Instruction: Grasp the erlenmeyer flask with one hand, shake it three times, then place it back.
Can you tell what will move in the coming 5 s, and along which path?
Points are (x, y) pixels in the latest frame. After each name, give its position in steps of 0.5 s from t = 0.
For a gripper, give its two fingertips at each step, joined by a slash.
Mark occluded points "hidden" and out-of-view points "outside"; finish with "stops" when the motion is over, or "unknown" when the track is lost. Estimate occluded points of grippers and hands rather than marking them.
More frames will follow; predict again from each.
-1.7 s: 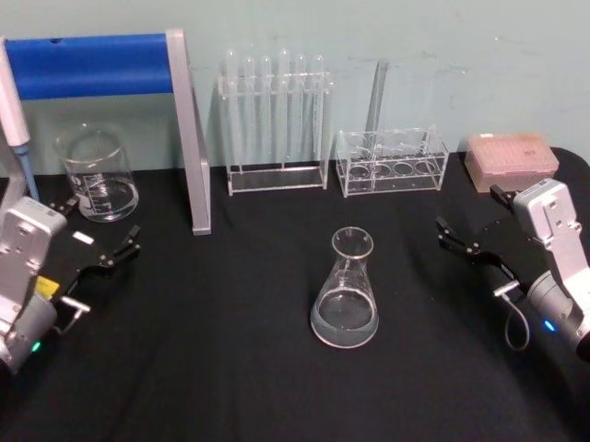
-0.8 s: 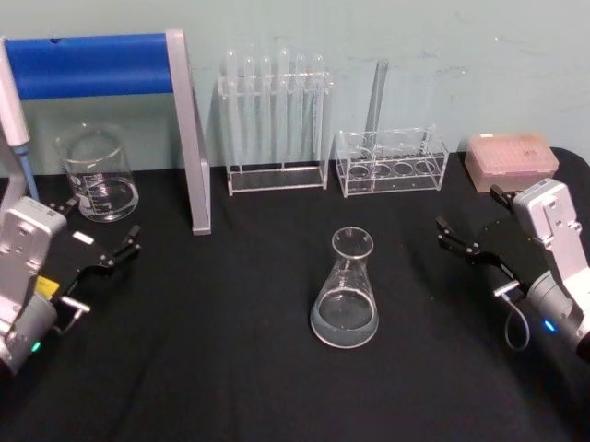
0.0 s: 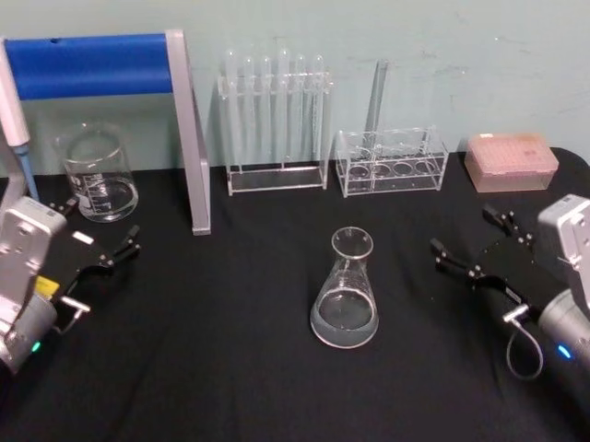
glass erlenmeyer flask: (346, 291) (346, 291) (346, 291) (346, 291) (346, 291) (346, 290) (347, 290) (348, 289) (356, 269) (363, 239) (353, 245)
robot's right gripper: (437, 244)/(486, 212) (415, 274)/(461, 240) (376, 295)/(418, 257) (341, 284)/(382, 245) (321, 268)/(363, 231) (318, 261)/(361, 225) (321, 258)/(356, 228) (330, 251)/(349, 235) (340, 225)/(360, 209) (349, 194)/(371, 178) (339, 199)/(361, 183)

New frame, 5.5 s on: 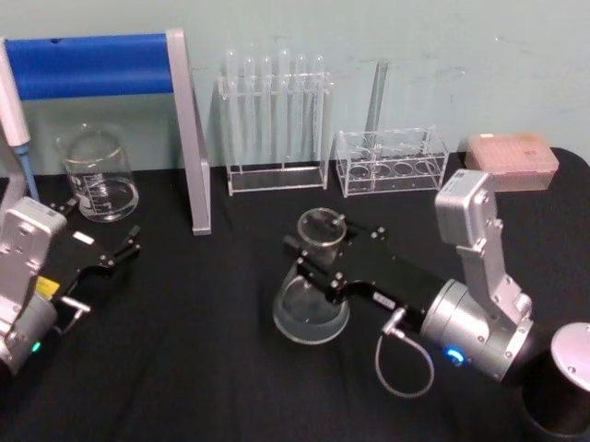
glass erlenmeyer flask: (313, 279) (294, 302) (311, 282) (353, 240) (388, 216) (390, 216) (365, 234) (336, 265) (306, 297) (313, 283) (358, 236)
robot's right gripper: (290, 240)/(311, 219) (261, 275)/(280, 251) (287, 242)/(308, 221) (340, 193)/(362, 177) (381, 171)/(404, 159) (386, 169)/(409, 157) (340, 193)/(362, 178) (293, 237)/(313, 217) (276, 264)/(295, 241) (287, 245)/(308, 224) (342, 190)/(364, 174)

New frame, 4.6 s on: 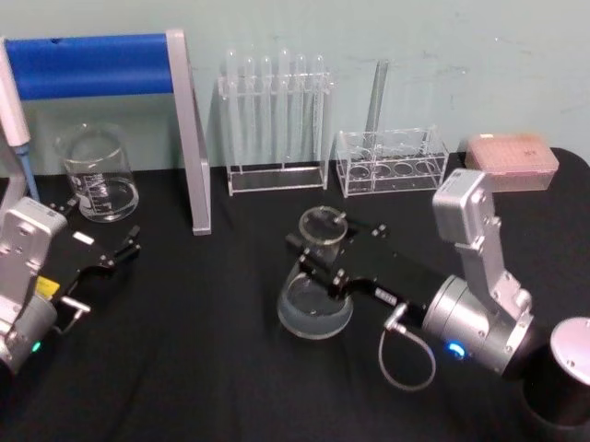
glass erlenmeyer flask: (317, 276) (369, 226) (366, 228) (363, 230) (336, 255) (311, 286) (311, 285) (352, 241) (390, 214) (393, 213) (388, 216)
robot's right gripper: (296, 234)/(317, 214) (355, 181)/(377, 166) (374, 171)/(397, 157) (359, 179)/(381, 165) (313, 215)/(334, 197) (283, 252)/(303, 230) (284, 250)/(304, 228) (336, 196)/(358, 180) (377, 170)/(400, 157) (394, 165)/(417, 153) (372, 175)/(395, 162)

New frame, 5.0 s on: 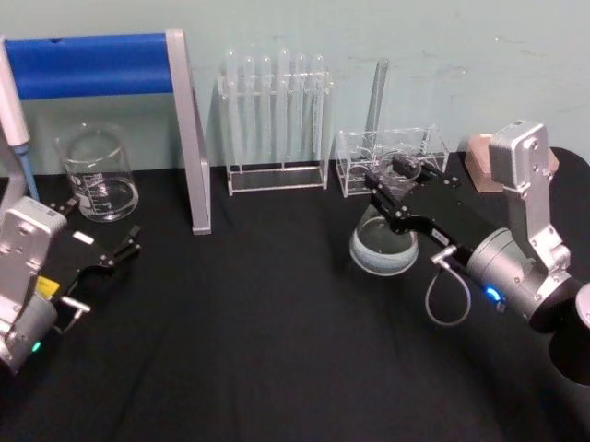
glass erlenmeyer flask: (388, 216) (371, 230) (358, 247) (351, 267) (348, 275) (347, 281) stops
robot's right gripper: (372, 175)/(395, 162) (347, 193)/(369, 178) (341, 207)/(363, 191) (332, 229)/(353, 214) (330, 235)/(351, 220) (328, 242)/(349, 227) (329, 243)/(349, 228) (321, 249)/(356, 223) (317, 253)/(362, 220) (341, 280)/(384, 243) (382, 290)/(425, 252)

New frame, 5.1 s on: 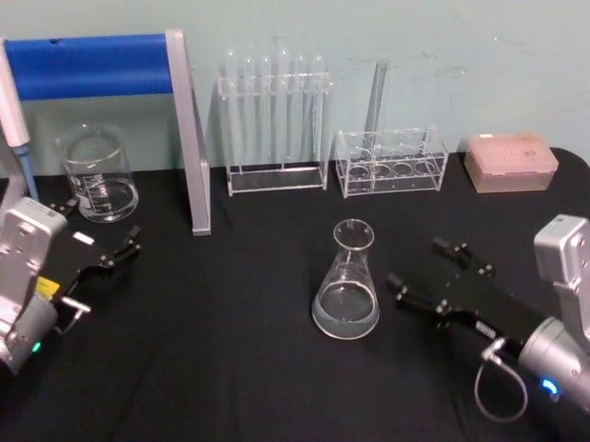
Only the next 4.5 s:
robot's right gripper: (392, 278)/(438, 243) (430, 206)/(485, 182) (418, 215)/(471, 189) stops

